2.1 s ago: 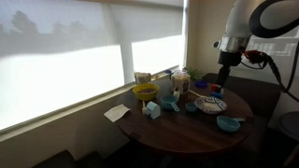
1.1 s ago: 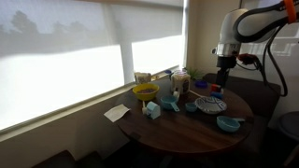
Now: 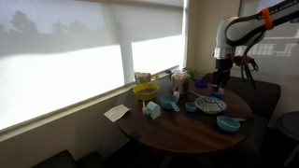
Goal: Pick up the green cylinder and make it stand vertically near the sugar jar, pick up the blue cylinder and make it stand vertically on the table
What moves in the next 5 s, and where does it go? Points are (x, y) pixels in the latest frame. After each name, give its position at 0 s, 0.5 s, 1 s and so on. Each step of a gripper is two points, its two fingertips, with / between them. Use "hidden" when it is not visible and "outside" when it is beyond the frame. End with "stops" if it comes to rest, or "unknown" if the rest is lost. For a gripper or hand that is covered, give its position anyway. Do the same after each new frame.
gripper: (224, 88)/(216, 92) (227, 91)/(219, 94) (225, 92)/(216, 94) (223, 92)/(213, 94) (220, 93)/(209, 95) (219, 95)/(209, 96) (219, 97)/(210, 98) (218, 98)/(211, 99) (219, 97)/(211, 99) (217, 98)/(213, 99) (217, 96)/(213, 96)

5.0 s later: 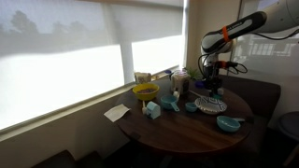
green cylinder: (216, 96) (222, 89) (229, 92) (229, 92) (228, 91) (223, 92) (218, 93) (216, 93) (215, 94) (211, 93) (203, 92)
gripper: (217, 96)/(213, 96) (221, 86)/(217, 87) (228, 88)/(225, 88) (228, 89)/(225, 89) (228, 87)/(225, 88) (222, 89)/(219, 90) (218, 89)/(214, 91) (215, 89)/(212, 91) (215, 89)/(211, 91) (212, 89)/(208, 91) (202, 88)/(199, 90)

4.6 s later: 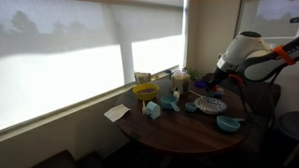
green cylinder: (210, 93) (201, 92) (197, 92) (196, 90) (196, 89) (196, 89) (196, 89) (194, 90) (193, 92) (191, 92) (188, 92)
gripper: (210, 89)/(207, 91) (201, 88)/(198, 90) (196, 88)/(194, 90) (197, 84)/(194, 86) (196, 85)/(193, 87) (196, 86)/(194, 87) (196, 85)/(193, 87) (195, 86)/(192, 87) (193, 88)/(191, 89) (191, 87)/(188, 89) (188, 88)/(185, 89)

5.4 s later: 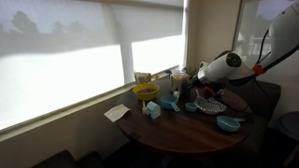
gripper: (188, 88)/(183, 92) (191, 87)/(181, 92) (192, 83)/(182, 87) (194, 82)/(186, 87) (199, 90)/(193, 96) (197, 90)/(192, 98) (199, 91)/(195, 99) (199, 88)/(195, 96) (200, 86)/(195, 93) (200, 89)/(193, 95) (197, 80)/(190, 86)

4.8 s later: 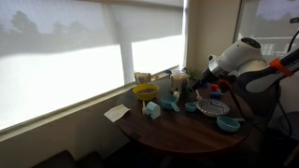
gripper: (197, 85)/(190, 91) (199, 75)/(192, 81) (199, 78)/(192, 84) (204, 81)/(203, 87) (212, 83)/(215, 89) (213, 88)/(217, 95) (213, 89)/(218, 96) (213, 90)/(217, 98) (213, 91)/(217, 99) (212, 93)/(217, 101) (212, 94)/(216, 101)

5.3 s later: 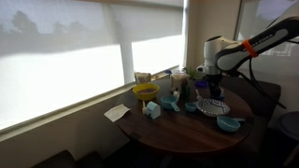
blue cylinder: (218, 98) (219, 97) (218, 94) (219, 92) (223, 94) (224, 96) (223, 97) (221, 97) stops
gripper: (213, 96)/(215, 100) (213, 97)/(215, 99) (210, 93)/(211, 95) (213, 91)/(214, 92) (218, 91)/(220, 93) (220, 94)/(222, 95) (219, 95)/(222, 97) (217, 93)/(219, 95) stops

